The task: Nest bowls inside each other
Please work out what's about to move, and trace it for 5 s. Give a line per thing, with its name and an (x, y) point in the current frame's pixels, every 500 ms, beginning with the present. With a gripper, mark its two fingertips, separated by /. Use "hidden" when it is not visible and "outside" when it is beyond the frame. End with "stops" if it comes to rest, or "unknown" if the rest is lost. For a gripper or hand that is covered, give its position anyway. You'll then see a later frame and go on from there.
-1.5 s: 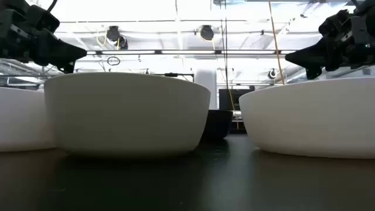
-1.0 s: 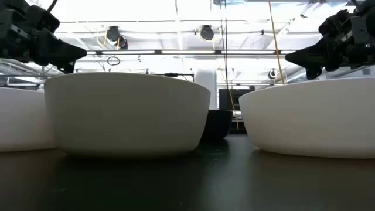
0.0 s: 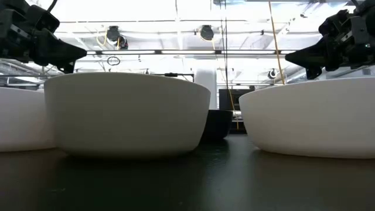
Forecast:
left gripper: (86, 52)/(86, 54) (86, 52)/(86, 54) (86, 52)/(86, 54) (86, 52)/(86, 54) (86, 52)/(86, 54) (86, 52)/(86, 54) (86, 52)/(86, 54) (86, 49)/(86, 51) (87, 39)/(87, 42) (87, 38)/(87, 41) (88, 33)/(88, 36)
right gripper: (285, 56)/(285, 59) (285, 56)/(285, 59) (285, 56)/(285, 59) (285, 56)/(285, 59) (285, 56)/(285, 59) (285, 56)/(285, 59) (285, 56)/(285, 59) (285, 54)/(285, 57) (284, 46)/(284, 49) stops

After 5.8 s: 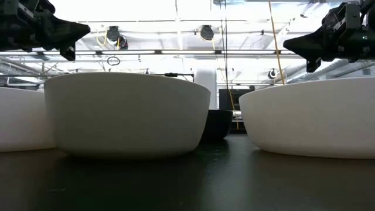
left gripper: (89, 27)/(90, 30) (89, 28)/(92, 35) (88, 29)/(93, 37) (88, 30)/(94, 38) (88, 31)/(94, 39) (88, 32)/(94, 40) (88, 35)/(94, 42) stops
right gripper: (284, 43)/(284, 46) (284, 54)/(285, 61) (283, 68)/(286, 75) (283, 82)/(287, 87) (287, 90)/(288, 95) (298, 103)/(291, 106) (305, 105)/(295, 107) (300, 112)/(290, 113) (295, 114)/(285, 115) (302, 110)/(292, 112) (306, 112)/(295, 114)

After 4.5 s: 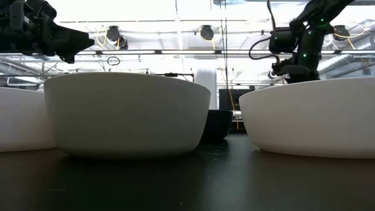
gray bowl: hidden hidden hidden hidden hidden hidden hidden hidden hidden (261, 86) (250, 59)
right gripper: (302, 110)/(292, 112) (306, 112)/(295, 114) (306, 115)/(295, 117) (306, 119)/(295, 121) (305, 123)/(295, 125) (304, 125)/(295, 125) (302, 125)/(295, 125) (298, 124)/(294, 125) (294, 123)/(292, 123) (279, 98)/(278, 100) (262, 63)/(261, 64)

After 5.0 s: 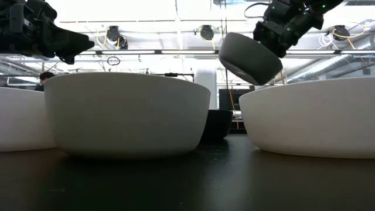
gray bowl: (250, 59) (257, 33) (263, 17) (260, 20) (247, 26) (232, 35) (214, 41) (202, 50) (197, 64) (199, 76) (197, 89)
right gripper: (262, 63)/(261, 64) (269, 37)/(268, 40) (274, 23)/(273, 25) (271, 26)/(270, 28) (258, 34)/(257, 37) (244, 46)/(243, 48) (227, 51)/(226, 54) (215, 58)/(214, 60) (209, 70)/(207, 72) (210, 80)/(208, 82) (207, 91)/(206, 92)

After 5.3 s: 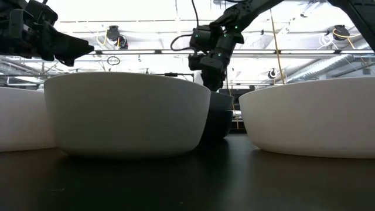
gray bowl: (199, 103) (205, 105) (208, 105) (208, 107) (209, 112) (210, 115) (212, 114) (210, 111) (207, 113) (206, 117) (206, 117)
black bowl: (199, 125) (203, 125) (207, 125) (207, 125) (208, 125) (210, 125) (212, 123) (210, 119) (207, 121) (206, 125) (206, 125)
right gripper: (209, 102)/(208, 103) (216, 104)/(214, 105) (217, 104)/(216, 105) (216, 105)/(214, 106) (215, 109)/(214, 110) (216, 112)/(214, 113) (216, 112)/(214, 113) (214, 113)/(212, 114) (214, 114)/(212, 115) (214, 116)/(210, 117) (212, 106)/(207, 108)

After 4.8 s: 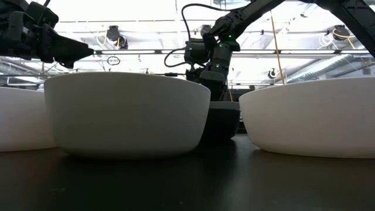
left gripper: (88, 45)/(94, 52) (88, 46)/(94, 52) (89, 46)/(94, 53) (89, 46)/(94, 52) (89, 45)/(95, 51) (90, 43)/(95, 49) (91, 41)/(96, 47) (95, 38)/(98, 43) (99, 35)/(101, 39) (109, 55)/(111, 59) (119, 76)/(122, 80)
right gripper: (213, 114)/(207, 115) (209, 91)/(206, 94) (216, 51)/(219, 52) (254, 41)/(256, 42) (276, 43)/(278, 45) (276, 59)/(278, 61) (276, 67)/(278, 69) (276, 67)/(278, 69) (277, 67)/(278, 69) (277, 71)/(279, 72) (278, 74)/(279, 76)

